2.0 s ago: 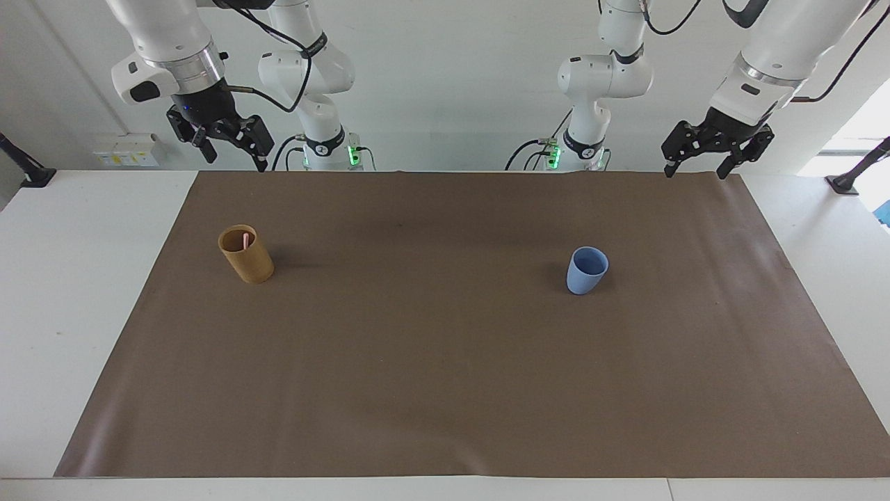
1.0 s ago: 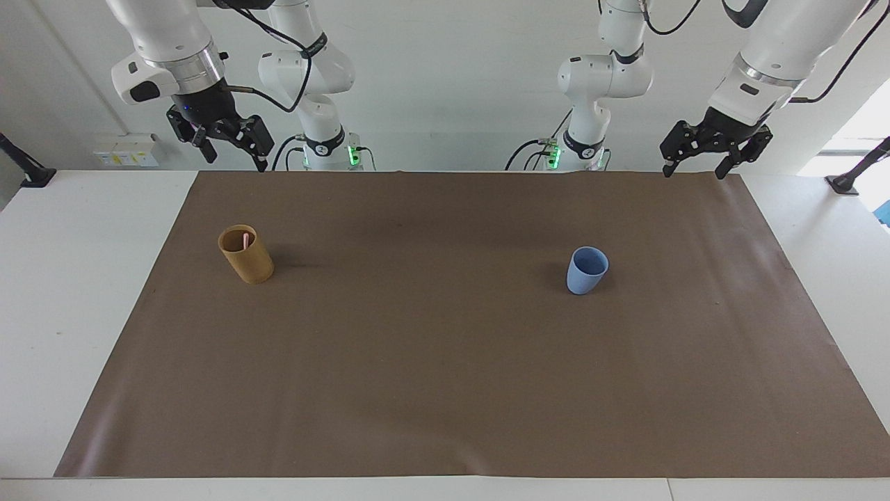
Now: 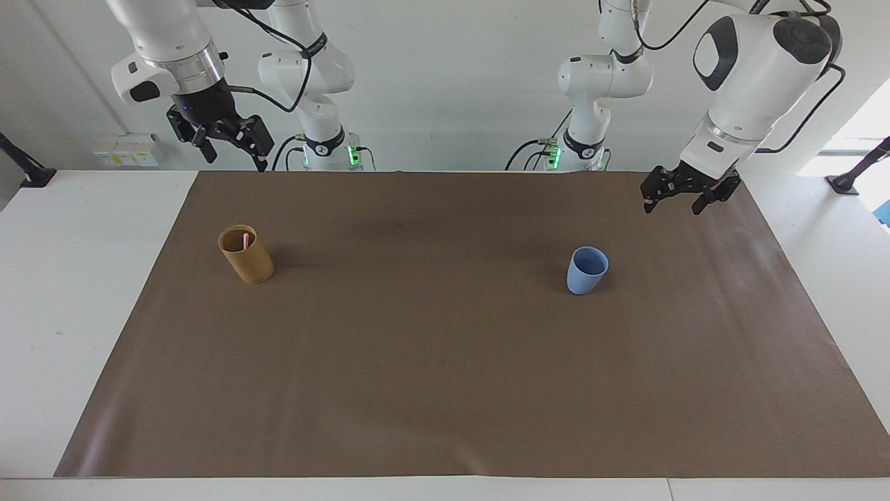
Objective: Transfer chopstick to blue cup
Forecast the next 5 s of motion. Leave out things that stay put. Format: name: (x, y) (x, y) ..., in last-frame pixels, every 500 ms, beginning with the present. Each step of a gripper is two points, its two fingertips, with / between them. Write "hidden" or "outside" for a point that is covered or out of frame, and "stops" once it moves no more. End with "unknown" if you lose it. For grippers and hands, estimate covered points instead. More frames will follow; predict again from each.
blue cup: (587, 270) (587, 270) (587, 270) (587, 270) (599, 278) (545, 273) (477, 268) (445, 271) (440, 270) stops
robot's left gripper: (637, 230)/(680, 231) (617, 256)/(656, 255) (591, 270)/(627, 268) (593, 275)/(612, 274) (616, 280)/(618, 280) (563, 273)/(566, 273) (483, 269)/(485, 269) (461, 272)/(463, 273) (453, 272)/(455, 273) (448, 269)/(471, 272) (517, 260)/(560, 260)
robot's right gripper: (214, 160)/(262, 168) (214, 160)/(262, 168) (214, 160)/(262, 168) (214, 160)/(262, 168) (214, 160)/(262, 168) (214, 160)/(262, 168) (214, 160)/(262, 168) (214, 160)/(262, 168) (214, 160)/(261, 169) (213, 161)/(261, 169) (210, 189)/(260, 191)

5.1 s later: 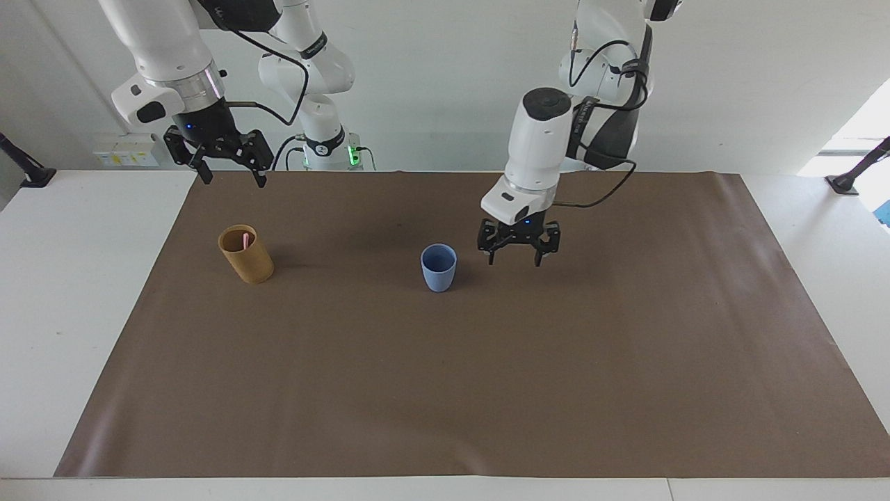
pink chopstick: (249, 253) (249, 253) (249, 253) (249, 253) (249, 253) (245, 244) (239, 214) (271, 193) (353, 193) (425, 197) (433, 215)
robot's left gripper: (540, 256)/(584, 254) (617, 241)/(661, 241) (665, 205)/(711, 207) (676, 179)/(726, 181) (675, 175)/(725, 177) stops
robot's right gripper: (208, 200)/(259, 201) (222, 237)/(264, 233) (228, 238)/(256, 233) (233, 237)/(253, 234) (234, 240)/(249, 238) (238, 237)/(243, 237) (227, 196)/(231, 196) (269, 176)/(274, 176) (369, 167)/(374, 167) (430, 179)/(434, 178) (428, 196)/(432, 195)

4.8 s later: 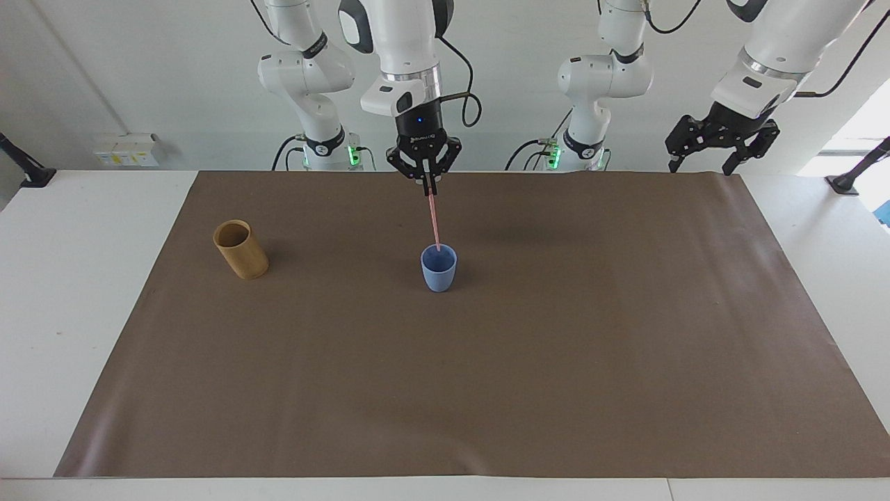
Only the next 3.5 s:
pink chopstick: (432, 210) (433, 224) (433, 243) (434, 265) (435, 274) stops
robot's right gripper: (429, 194)/(433, 193) (430, 211)/(434, 211) (429, 223)/(433, 223) (414, 223)/(446, 217) (351, 210)/(399, 211) (299, 181)/(346, 190) (245, 158)/(294, 166) (222, 155)/(272, 163)

